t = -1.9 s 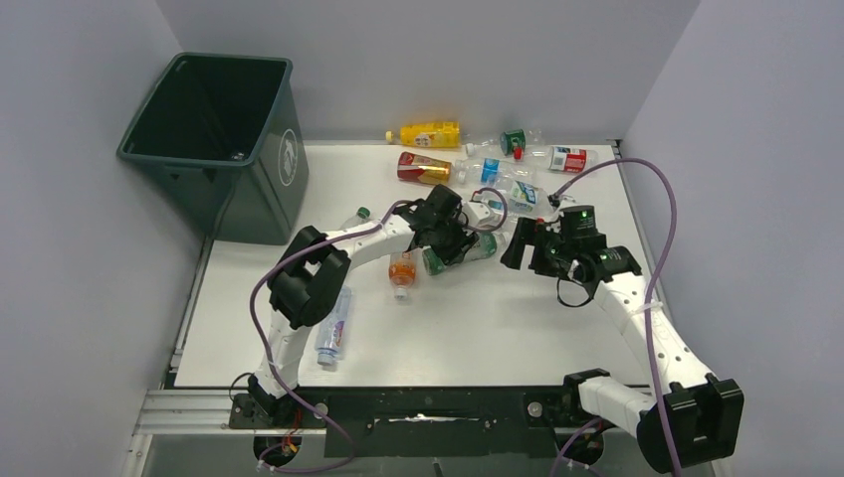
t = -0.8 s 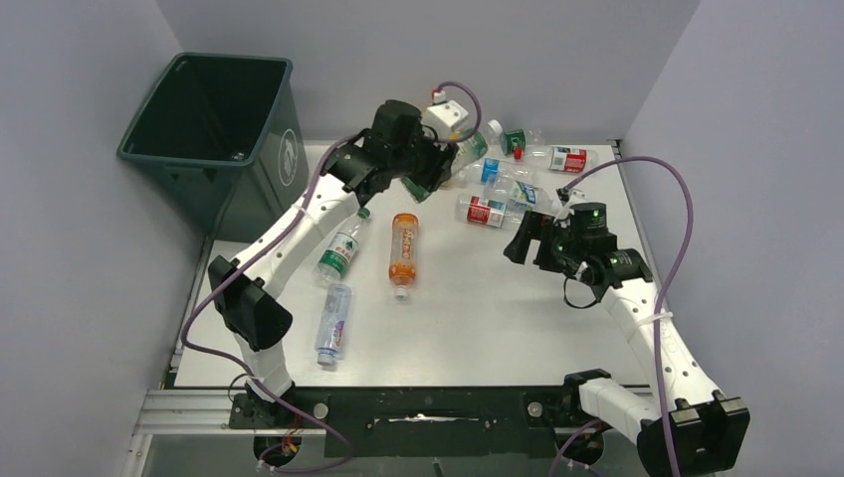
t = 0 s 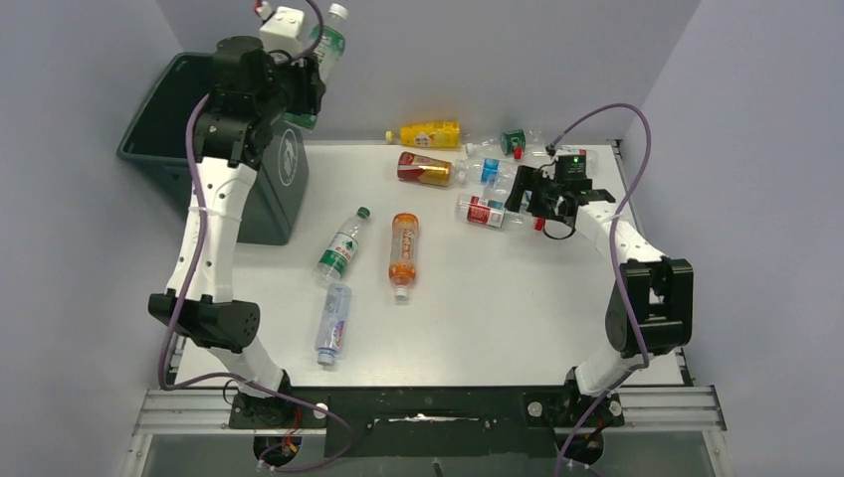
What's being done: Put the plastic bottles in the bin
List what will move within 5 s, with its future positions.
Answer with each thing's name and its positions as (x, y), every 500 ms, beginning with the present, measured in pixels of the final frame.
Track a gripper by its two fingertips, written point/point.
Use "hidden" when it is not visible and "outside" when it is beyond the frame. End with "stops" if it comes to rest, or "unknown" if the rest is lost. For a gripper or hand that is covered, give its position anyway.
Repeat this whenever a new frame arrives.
green-label bottle with white cap: (318, 68) (233, 59) (205, 67) hidden hidden hidden hidden hidden hidden hidden hidden
clear bottle with red label and red cap: (497, 213) (497, 213) (497, 216) (493, 219) (490, 221) (485, 224) (484, 218) (470, 198) (450, 192) (433, 193) (416, 195)
robot's left gripper: (302, 81)/(321, 86) (223, 70)/(244, 71) (195, 83)/(216, 81) (197, 90)/(223, 85) (199, 100)/(235, 90) (252, 95)/(291, 90) (328, 148)/(362, 147) (373, 187)/(398, 182) (406, 198)/(428, 194) (402, 196)/(425, 190) (399, 198)/(423, 191)
robot's right gripper: (506, 205)/(540, 212) (500, 203)/(532, 209) (496, 218)/(528, 222) (483, 236)/(517, 236) (482, 243)/(517, 242) (488, 260)/(508, 259) (492, 261)/(504, 260) (484, 249)/(496, 248) (447, 244)/(460, 241) (432, 244)/(445, 240) (432, 247)/(445, 243)

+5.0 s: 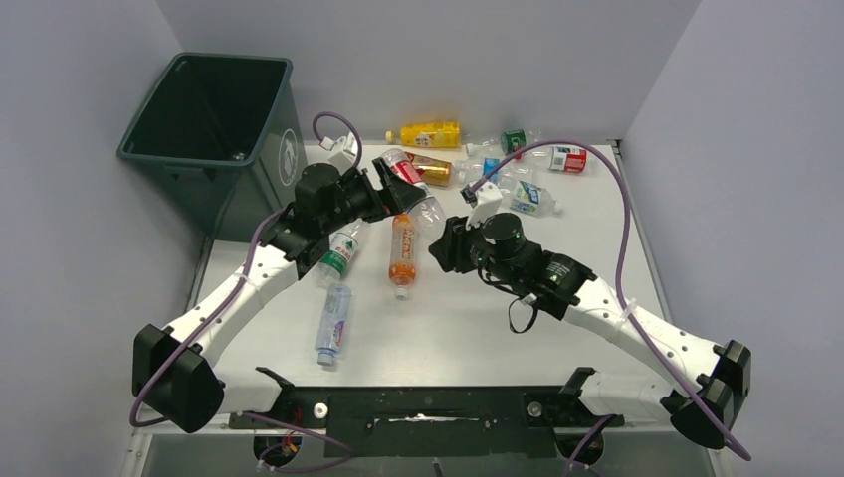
clear bottle with red label and red cap: (415, 195) (416, 194) (409, 181) (362, 131) (290, 79) (257, 88) (223, 97) (213, 122) (222, 145) hidden hidden
robot's left gripper: (399, 198)/(423, 191) (405, 194)/(426, 188) (403, 186)/(424, 180) (347, 127)/(369, 120) (263, 70)/(283, 60) (190, 63)/(209, 49) (178, 79)/(201, 66) (173, 103)/(205, 84) (224, 107)/(257, 91) (309, 145)/(345, 139) (318, 161)/(354, 157)
robot's right gripper: (432, 247)/(445, 243) (431, 249)/(444, 244) (421, 256)/(458, 244) (439, 259)/(478, 246) (451, 251)/(490, 243) (449, 251)/(486, 244) (457, 221)/(494, 221) (497, 189)/(532, 198) (529, 180)/(561, 192) (525, 175)/(555, 187) (517, 181)/(545, 189)

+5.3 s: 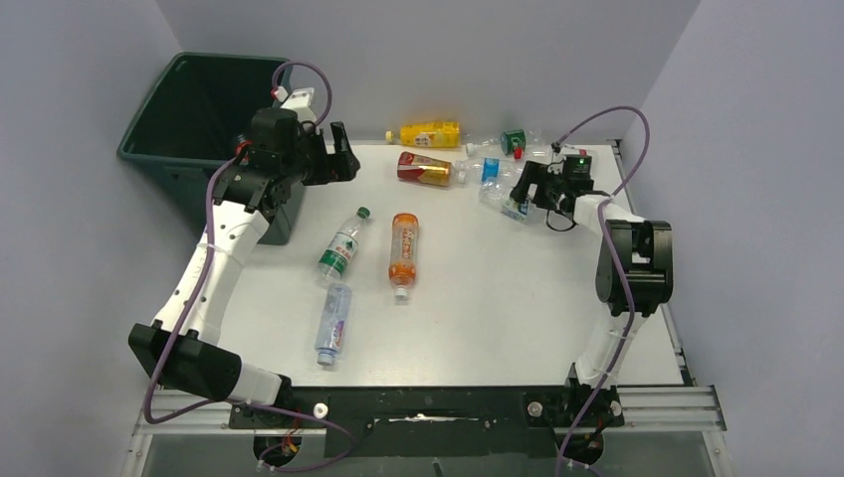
wide clear bottle with blue-green label: (510, 203) (496, 209) (491, 213) (482, 214) (477, 215) (475, 213) (462, 205) (431, 209) (419, 212) (415, 210) (406, 211)
robot's left gripper: (321, 166)/(358, 164) (322, 170)/(358, 168) (322, 174)/(359, 173) (348, 200)/(384, 200) (355, 210)/(390, 209) (356, 210)/(391, 208) (382, 219)/(413, 214) (408, 222)/(430, 209) (406, 221)/(427, 207) (393, 218)/(415, 204) (389, 219)/(408, 201)
robot's right gripper: (511, 195)/(540, 200) (482, 217)/(513, 216) (480, 237)/(500, 234) (486, 243)/(495, 241) (473, 246)/(503, 241) (479, 249)/(490, 247) (468, 243)/(480, 240) (435, 260)/(447, 255) (427, 256)/(440, 251) (425, 258)/(438, 252) (420, 254)/(433, 248)

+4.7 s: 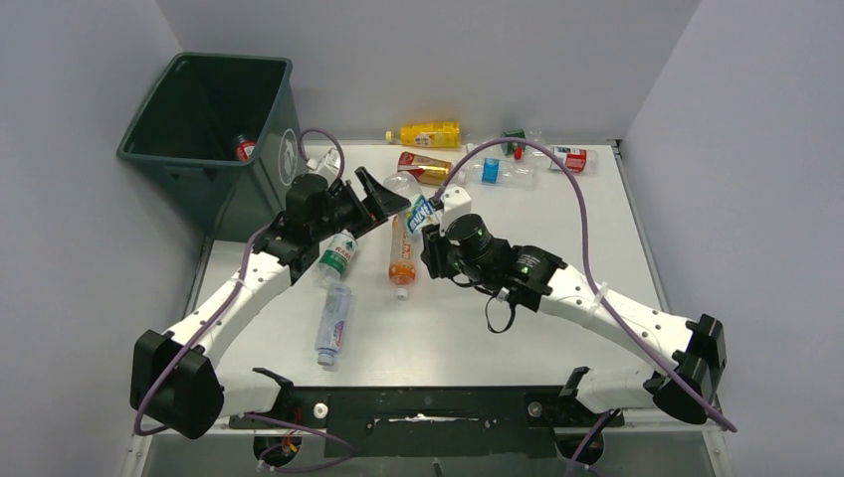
wide clear bottle with blue-green label: (413, 208) (402, 213) (393, 207) (319, 141) (233, 103) (211, 103) hidden hidden hidden hidden hidden
orange bottle with white cap: (404, 253) (404, 253) (404, 253) (404, 253) (404, 253) (404, 253) (405, 253) (406, 253) (406, 250) (406, 244) (405, 231)
robot's left gripper: (387, 217)/(408, 202) (392, 218)/(408, 199) (394, 205)/(401, 196) (315, 136)/(327, 124) (225, 97)/(237, 83) (190, 92)/(206, 78) (176, 107)/(206, 85) (220, 111)/(255, 94) (269, 146)/(302, 132) (326, 177)/(355, 166) (356, 200)/(380, 187)
robot's right gripper: (424, 255)/(437, 249) (416, 255)/(428, 249) (404, 259)/(423, 250) (398, 263)/(434, 247) (398, 273)/(434, 258) (397, 286)/(433, 274) (393, 291)/(421, 283) (391, 296)/(413, 291) (398, 300)/(409, 298) (404, 292)/(416, 289) (409, 284)/(421, 280)

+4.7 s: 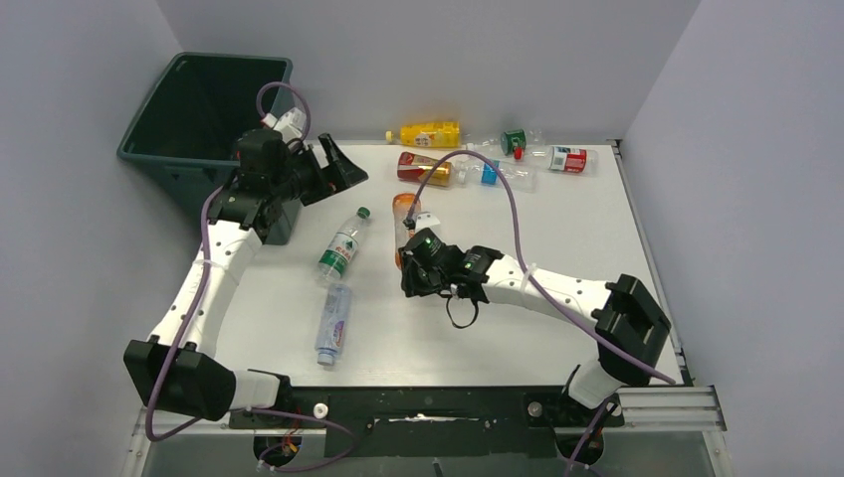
orange bottle with white cap: (407, 236) (404, 229) (400, 221) (397, 226) (396, 229) (394, 231) (395, 234) (413, 260) (426, 281) stops
robot's left gripper: (337, 186)/(365, 174) (363, 207)/(387, 194) (385, 216)/(408, 204) (381, 219)/(407, 207) (377, 223)/(403, 212) (374, 224)/(401, 214) (376, 227)/(403, 215) (388, 222)/(401, 216) (381, 238)/(406, 229) (400, 260)/(426, 257) (420, 269)/(448, 277)
robot's right gripper: (405, 286)/(417, 282) (410, 282)/(422, 279) (401, 275)/(413, 271) (400, 272)/(412, 267) (400, 272)/(412, 267) (399, 270)/(411, 265) (394, 271)/(407, 265) (395, 269)/(399, 267) (415, 290)/(456, 285) (443, 282)/(482, 290) (473, 264)/(509, 279)

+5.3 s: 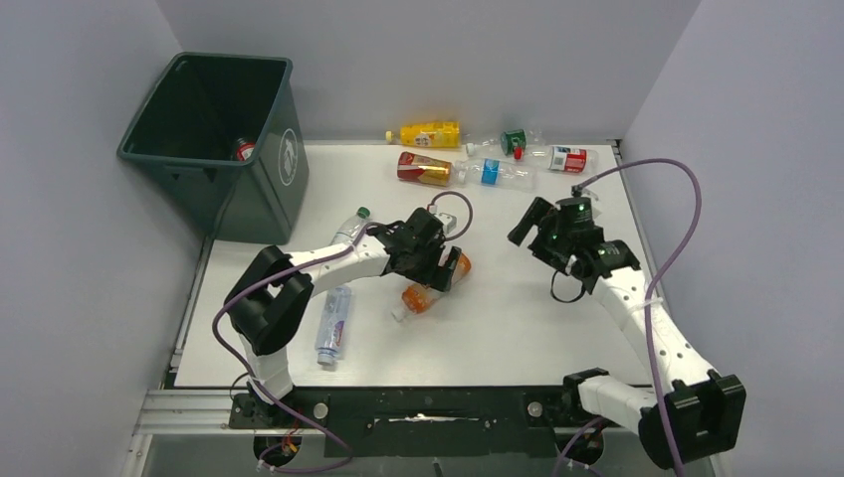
clear bottle with red label and red cap: (241, 148) (241, 148) (241, 148) (241, 148) (241, 148) hidden (228, 150) hidden hidden (224, 154) (224, 154)
orange bottle with white cap: (434, 286) (433, 287) (414, 271) (319, 150) (241, 90) (237, 121) (241, 135) stops
clear bottle with blue band label: (497, 171) (497, 171) (497, 171) (497, 171) (497, 172) (495, 175) (492, 183) (483, 197) (479, 204) (479, 207) (467, 203)
robot's left gripper: (419, 276)/(448, 288) (416, 284)/(442, 296) (410, 286)/(430, 295) (334, 132)/(357, 131) (229, 90)/(254, 82) (201, 101)/(233, 88) (204, 109)/(236, 92) (267, 112)/(301, 101) (312, 139)/(346, 133) (349, 183)/(382, 180) (369, 210)/(396, 204)
robot's right gripper: (511, 235)/(545, 256) (527, 176)/(555, 197) (522, 158)/(551, 173) (513, 144)/(542, 153) (498, 143)/(527, 150) (494, 160)/(523, 166) (485, 175)/(514, 180) (475, 202)/(506, 204) (466, 220)/(493, 218) (468, 229)/(484, 227) (465, 242)/(482, 239)

